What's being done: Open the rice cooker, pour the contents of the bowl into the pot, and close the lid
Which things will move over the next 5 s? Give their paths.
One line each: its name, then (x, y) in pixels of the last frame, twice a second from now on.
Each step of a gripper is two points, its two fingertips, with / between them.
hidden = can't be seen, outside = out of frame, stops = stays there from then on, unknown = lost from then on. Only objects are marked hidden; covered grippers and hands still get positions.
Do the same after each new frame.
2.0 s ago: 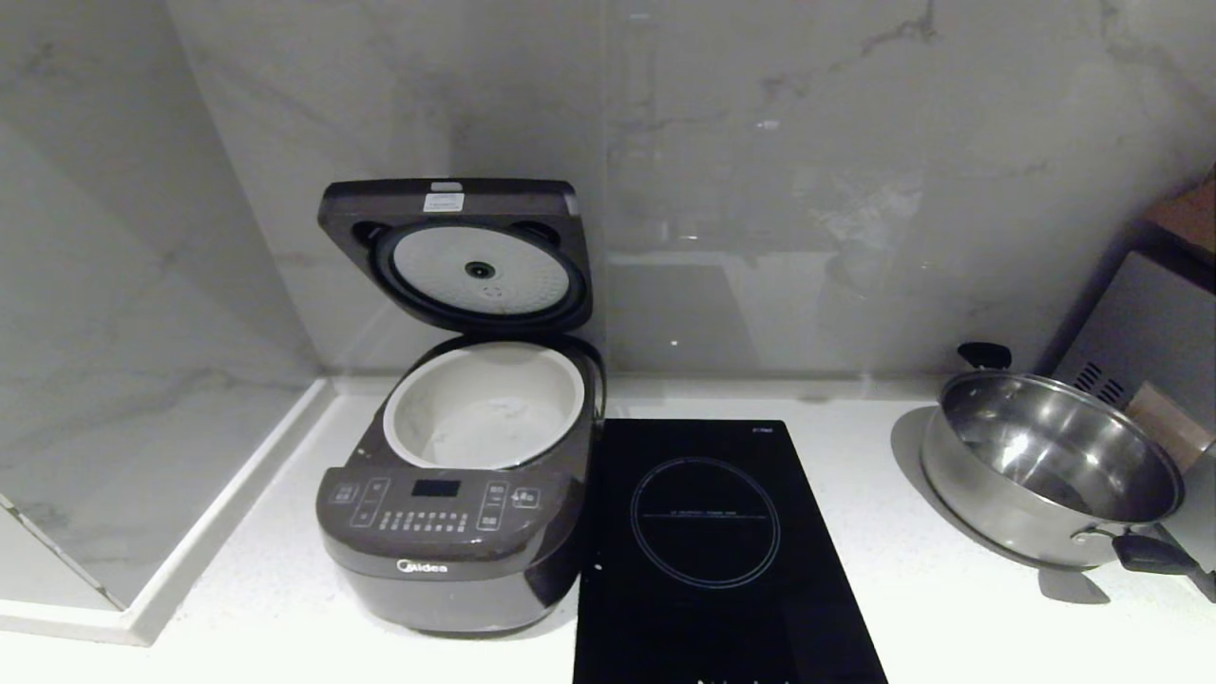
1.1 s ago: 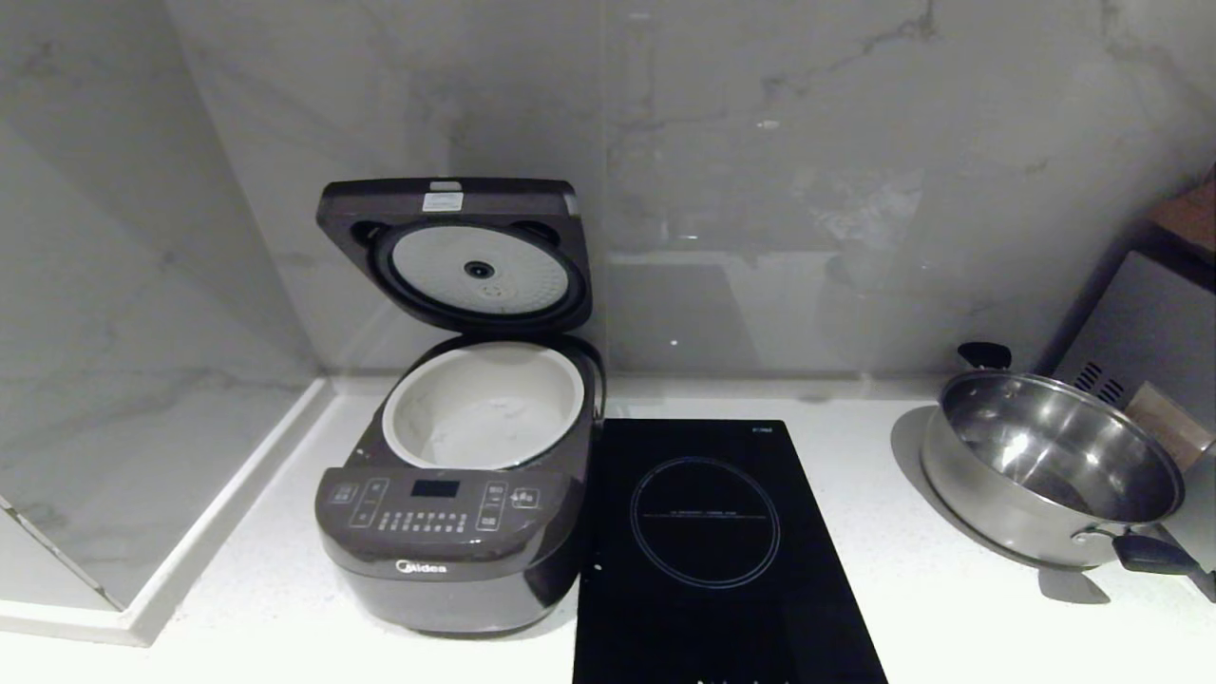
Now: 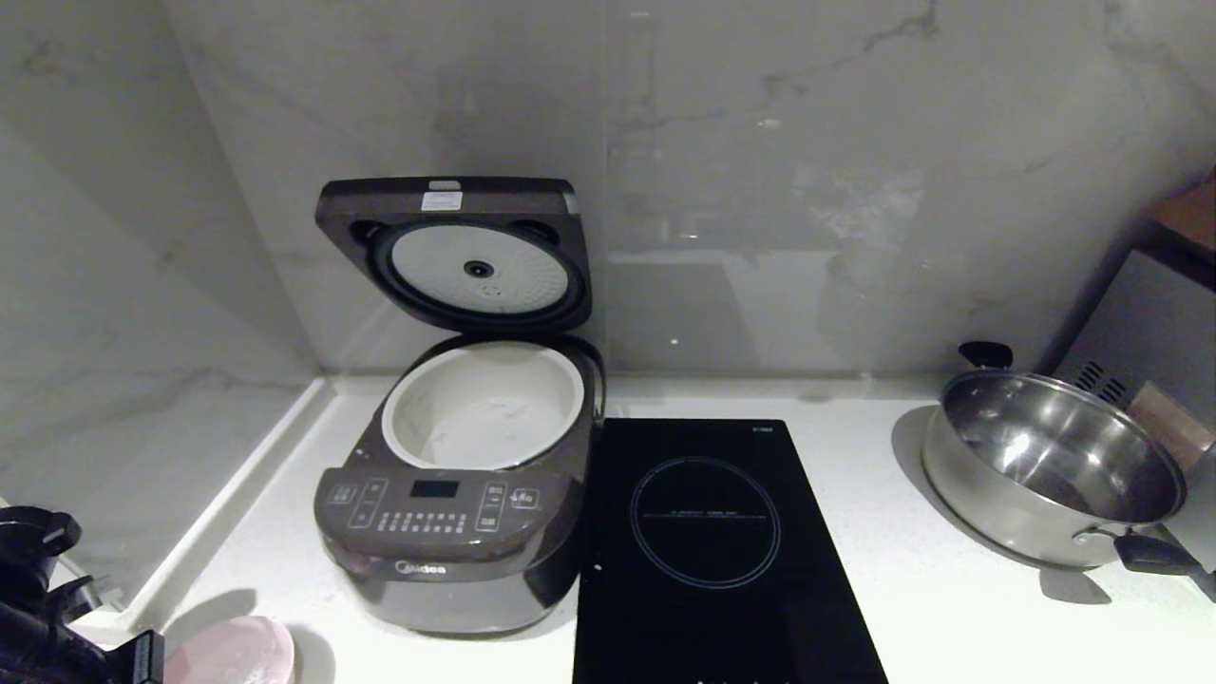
pink bowl: (226, 671) (258, 655) (270, 621) (263, 602) (257, 590) (252, 579) (250, 565) (250, 529) (256, 485) (269, 454) (315, 424)
robot's left gripper: outside outside (218, 656)/(221, 654) (216, 632)/(220, 630) (210, 626)/(213, 624) (202, 613)/(205, 611) (202, 606)/(206, 604) (198, 561)/(201, 559) (207, 514)/(210, 512) (219, 482)/(222, 480) (267, 458)/(270, 456)

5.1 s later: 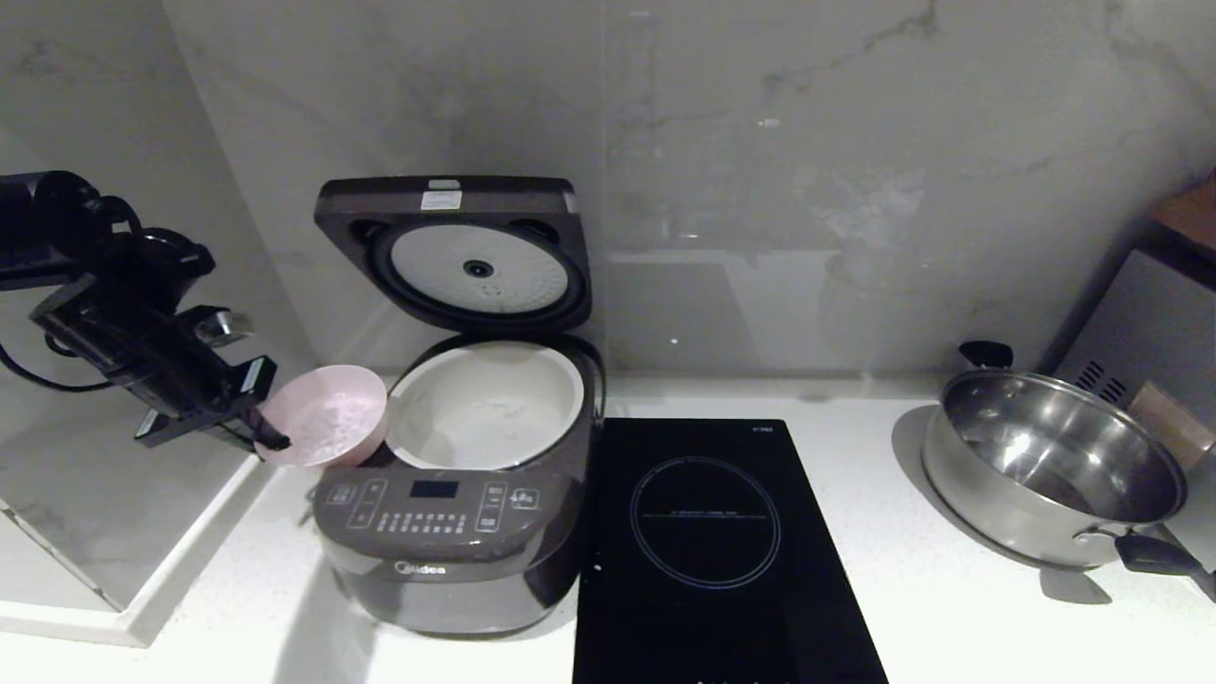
pink bowl: (321, 420) (354, 422) (388, 422) (440, 418) (469, 401) (484, 380) (478, 379) (465, 347) (443, 350) stops
robot's left gripper: (274, 455)/(277, 454) (310, 451)/(312, 450) (342, 443)/(345, 442) (401, 427)/(404, 426) (425, 436)/(427, 435) (445, 398)/(448, 397) (450, 408)/(453, 407) (417, 354)/(420, 353) (398, 369)/(400, 367) stops

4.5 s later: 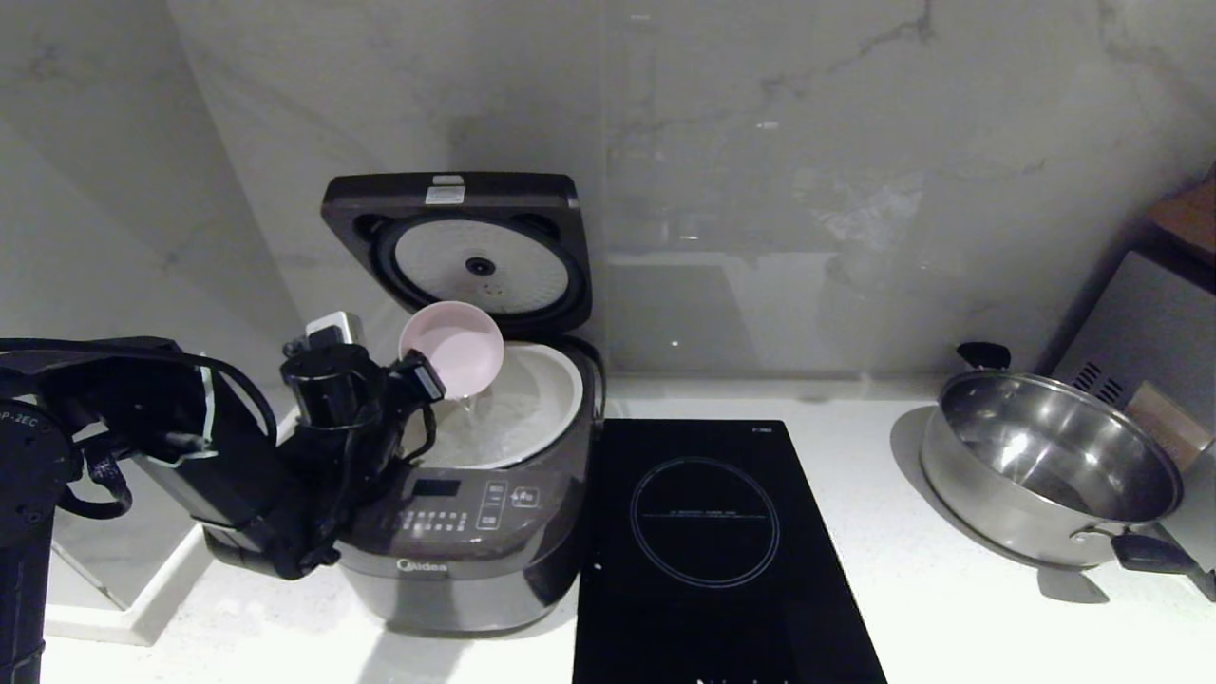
pink bowl: (450, 352) (447, 343) (444, 335) (442, 328) (446, 324) (452, 322) (462, 325) (455, 317) (460, 319) (480, 336) (479, 319)
robot's left gripper: (408, 364)/(410, 363) (403, 368)/(405, 367) (396, 355)/(399, 354) (404, 349)/(407, 348) (389, 329)/(392, 328) (402, 327)/(405, 327) (406, 327)/(409, 327) (405, 326)/(408, 325) (397, 310)/(400, 309) (432, 347)/(435, 346) (423, 311)/(426, 311)

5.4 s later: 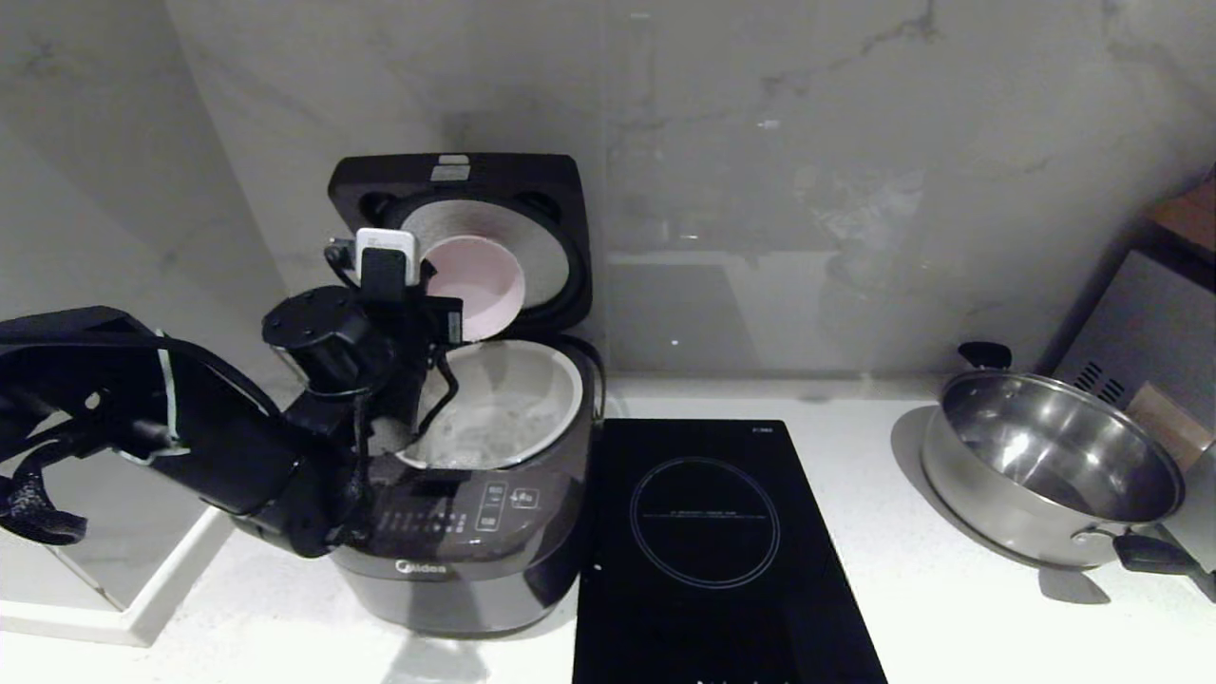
pink bowl: (467, 289) (473, 303) (459, 304) (455, 336) (411, 318) (389, 335) (327, 389) (257, 446) (215, 529) (209, 598) (210, 654)
robot's left gripper: (409, 268)/(412, 269) (414, 282)/(417, 282) (391, 284)/(394, 284) (402, 320)/(405, 320) (350, 305)/(353, 305) (340, 341)/(343, 340) (275, 396)/(278, 395) (192, 447)/(195, 446) (157, 541)/(161, 540) (124, 635)/(128, 634) (147, 681)/(151, 680)

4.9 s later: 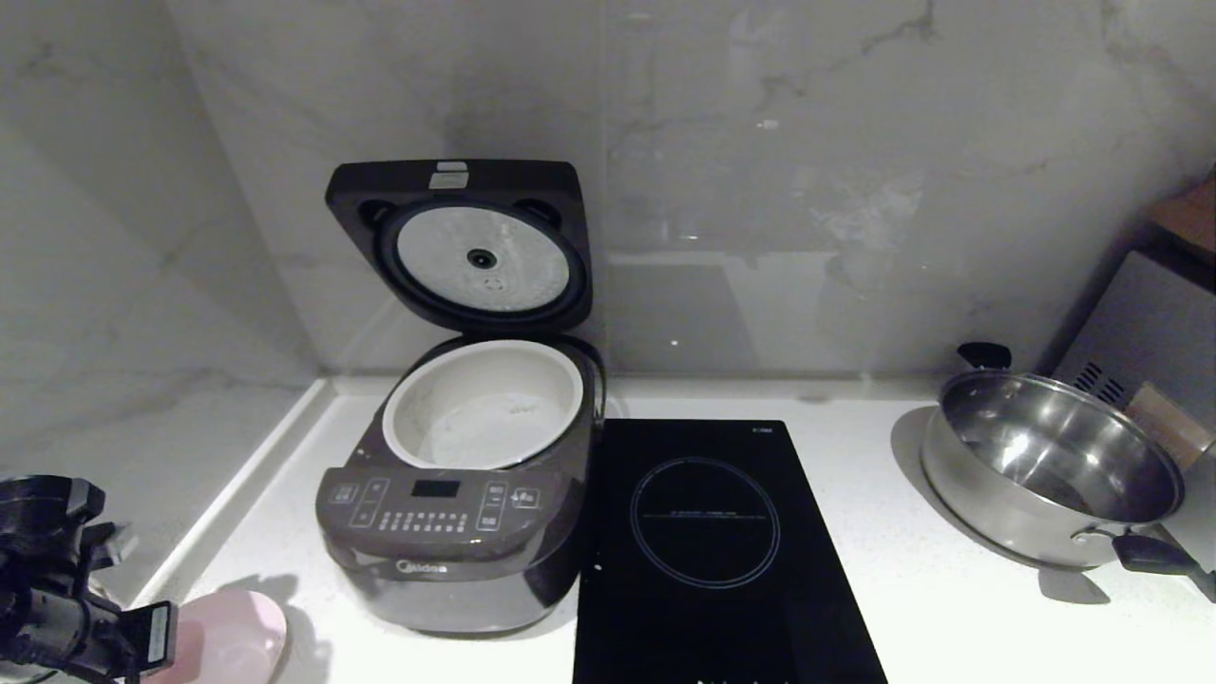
pink bowl: (213, 652) (191, 668) stops
robot's left gripper: (144, 675)/(149, 674) outside (84, 678)/(174, 654) (137, 596)/(239, 568) (201, 499)/(273, 476) (284, 379)/(287, 378) (281, 299)/(309, 290) (200, 198)/(276, 169) (252, 136)/(339, 83) (397, 103)/(487, 36) (403, 99)/(503, 55)

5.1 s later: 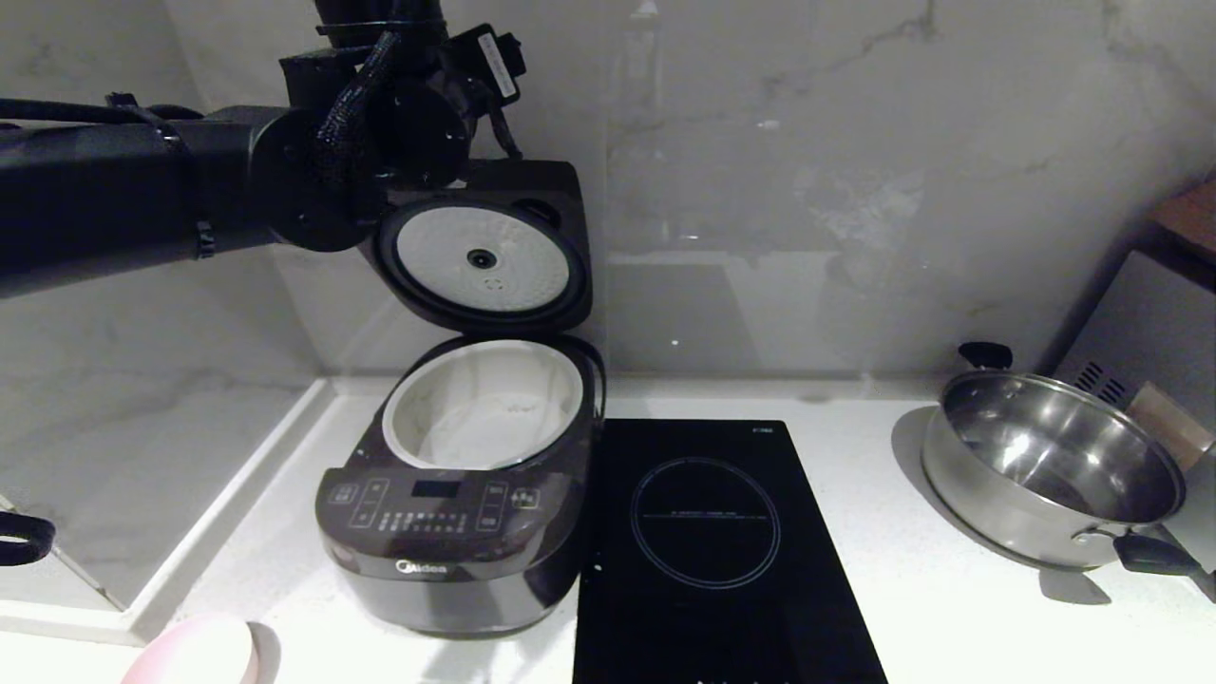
rice cooker lid: (465, 245) (465, 245) (465, 245) (465, 252) (464, 272) (462, 311) (465, 335) (470, 361) (475, 383) (478, 393) (480, 398)
robot's left gripper: (402, 98)/(503, 56) (405, 126)/(508, 107) (411, 135)/(512, 126) (410, 160)/(513, 167) (408, 198)/(511, 214) (392, 252)/(498, 271) (381, 301)/(487, 316) (381, 343)/(488, 357) (408, 386)/(513, 401) (411, 417)/(512, 436) (408, 437)/(508, 458)

